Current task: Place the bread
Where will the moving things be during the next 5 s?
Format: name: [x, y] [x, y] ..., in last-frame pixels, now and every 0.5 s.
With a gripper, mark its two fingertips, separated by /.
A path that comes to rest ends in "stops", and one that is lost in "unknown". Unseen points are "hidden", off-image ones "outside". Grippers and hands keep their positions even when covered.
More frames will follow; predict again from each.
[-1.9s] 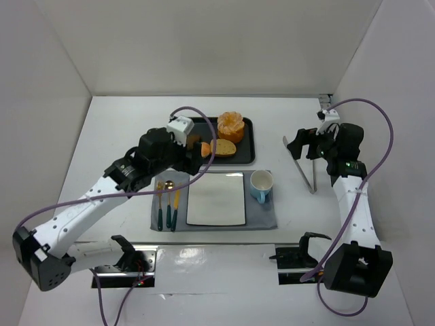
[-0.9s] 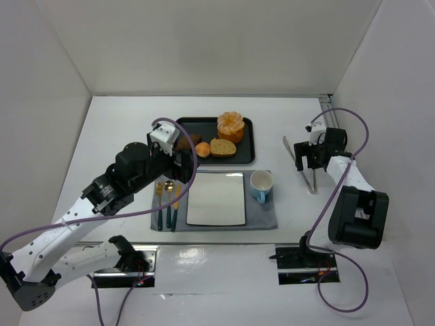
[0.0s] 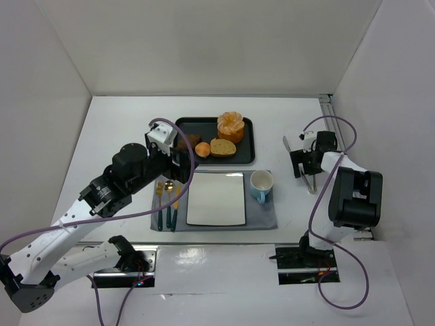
metal tongs: [304, 165] [301, 164] [303, 155] [302, 137] [291, 126] [248, 138] [231, 151] [225, 156] [224, 154] [223, 153] [220, 151]
robot's left gripper: [177, 150]/[198, 162] [177, 151]/[198, 163] [177, 151]/[198, 163] [174, 150]/[195, 161] [171, 150]/[194, 160] [169, 149]/[192, 158] [163, 148]/[187, 156] [160, 146]/[184, 154] stops
robot's right gripper: [296, 174]/[315, 170] [296, 173]/[312, 169] [301, 169]/[305, 168] [302, 142]/[309, 139] [293, 132]/[302, 128] [247, 145]/[253, 137] [233, 159]/[238, 151] [228, 163]/[233, 154] [227, 160]/[232, 150] [226, 159]/[231, 148] [222, 157]/[227, 146]

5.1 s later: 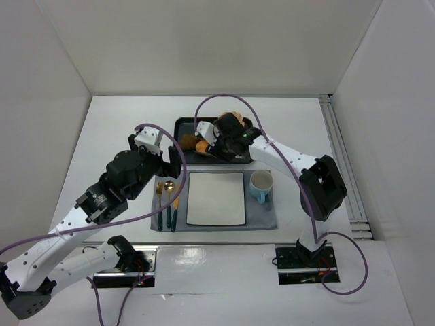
metal tongs: [220, 151] [219, 151] [220, 151] [218, 150] [224, 167] [236, 190] [238, 196] [239, 196] [240, 190] [272, 147] [300, 146]
small round bun: [203, 147] [203, 147] [202, 146] [196, 145] [200, 166] [211, 191] [215, 198] stops
robot's right gripper: [222, 157]/[227, 146] [224, 157]/[227, 149] [223, 155]/[227, 148] [221, 155]/[224, 148] [224, 164]/[227, 156] [243, 194]/[244, 186] [246, 202]/[248, 191] [246, 202]/[248, 190] [247, 199]/[249, 187] [265, 158]/[273, 148] [299, 153]/[310, 151]

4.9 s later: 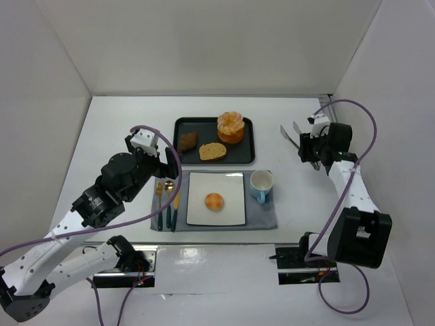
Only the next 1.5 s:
metal tongs: [300, 145] [300, 156] [300, 166] [301, 167]
robot's right gripper: [299, 152]/[310, 149] [297, 163]/[309, 162] [295, 173]/[310, 172] [300, 161]/[321, 159]

